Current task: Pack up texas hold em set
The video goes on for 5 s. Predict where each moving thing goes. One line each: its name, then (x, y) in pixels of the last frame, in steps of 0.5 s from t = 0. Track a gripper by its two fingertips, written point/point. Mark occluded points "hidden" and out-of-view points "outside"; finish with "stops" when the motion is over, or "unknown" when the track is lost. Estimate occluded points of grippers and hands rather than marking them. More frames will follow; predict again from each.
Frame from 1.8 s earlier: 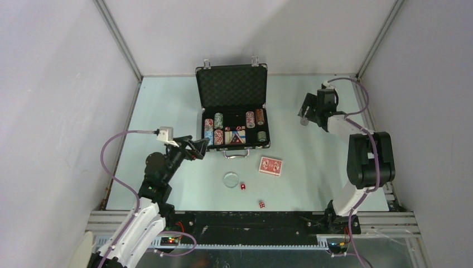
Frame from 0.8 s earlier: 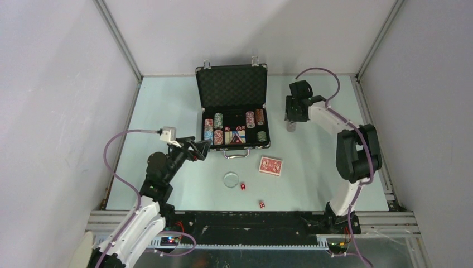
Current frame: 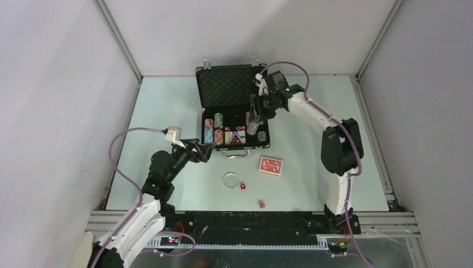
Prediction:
robot's right gripper: (250, 121)/(257, 120) (249, 130)/(256, 129) (241, 132)/(258, 128) (247, 134)/(263, 129) (261, 155)/(281, 151) (257, 169)/(272, 157) (256, 168)/(272, 159) (256, 178)/(271, 167) (263, 182)/(277, 170) (259, 176)/(268, 166) (248, 147)/(257, 135)

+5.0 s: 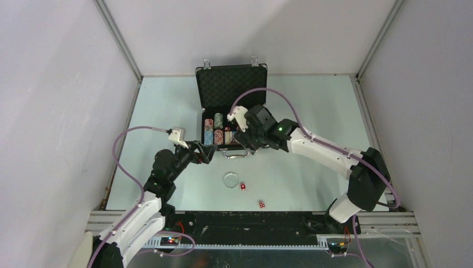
robot's right gripper: (247, 145)/(256, 133) (235, 124)/(240, 111) (238, 124)/(239, 111) (235, 123)/(236, 108) (231, 119)/(234, 102) (229, 118)/(240, 106) (254, 179)/(267, 172) (256, 201)/(263, 198) (257, 206)/(263, 204) stops

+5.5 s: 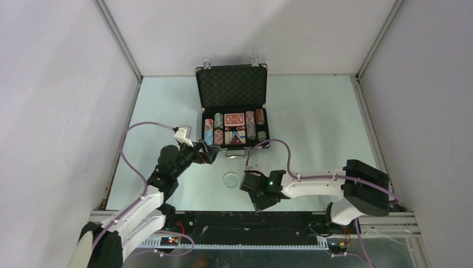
robot's right gripper: (257, 209)/(263, 206) (260, 205)/(262, 204) (253, 189)/(256, 188) (236, 135)/(239, 135) (229, 123)/(232, 123) (234, 128)/(236, 128) (230, 125)/(238, 125) (234, 130)/(242, 130) (237, 171)/(245, 169) (236, 186)/(243, 184) (237, 186)/(244, 184)

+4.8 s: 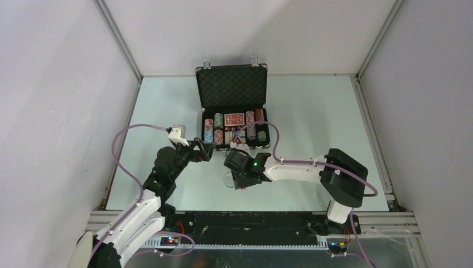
red die: (242, 186) (242, 186) hidden hidden hidden (233, 129) stops
robot's right gripper: (237, 186)/(243, 184) (239, 185)/(246, 183) (241, 187)/(245, 185) (244, 173)/(247, 172) (229, 132)/(232, 132) (227, 124)/(230, 124) (230, 125)/(233, 125) (229, 126)/(233, 126) (227, 126)/(234, 126) (227, 119)/(230, 119) (231, 124)/(231, 124)

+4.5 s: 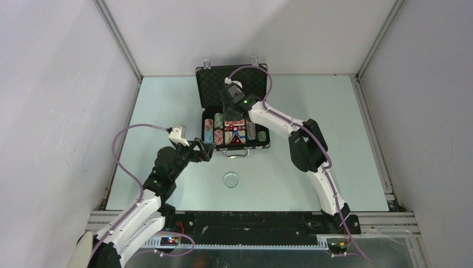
robot's left gripper: (197, 141)/(214, 143) (197, 141)/(214, 143) (197, 142)/(214, 143) (204, 145)/(223, 146) (215, 168)/(235, 171) (221, 178)/(241, 182) (225, 179)/(238, 182) (225, 160)/(238, 162) (224, 121)/(237, 120) (223, 115)/(237, 114) (221, 118)/(238, 117)
robot's right gripper: (227, 118)/(230, 118) (230, 124)/(230, 124) (231, 123)/(232, 123) (239, 121)/(254, 119) (271, 131)/(293, 130) (280, 138)/(301, 138) (283, 141)/(303, 144) (284, 136)/(302, 138) (286, 131)/(305, 134) (286, 125)/(305, 131) (283, 101)/(295, 111)

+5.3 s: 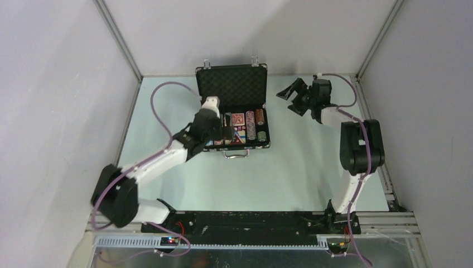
black poker case: (234, 108) (234, 116) (235, 124) (235, 128) (235, 129) (239, 134) (244, 140) stops
robot's left gripper: (214, 129)/(234, 130) (212, 148)/(230, 154) (199, 141)/(218, 144) (193, 136)/(209, 130) (202, 125)/(213, 117) (211, 124)/(220, 120) (209, 132)/(223, 129) (205, 149)/(220, 149) (206, 153)/(220, 153) (210, 155)/(218, 156) (208, 149)/(217, 149)
robot's right gripper: (278, 94)/(288, 105) (266, 77)/(275, 87) (255, 100)/(266, 105) (256, 116)/(272, 121) (255, 126)/(269, 132) (258, 144)/(270, 148) (267, 152)/(284, 154) (269, 167)/(269, 167) (262, 169)/(262, 169) (263, 173)/(263, 173) (261, 159)/(261, 159)

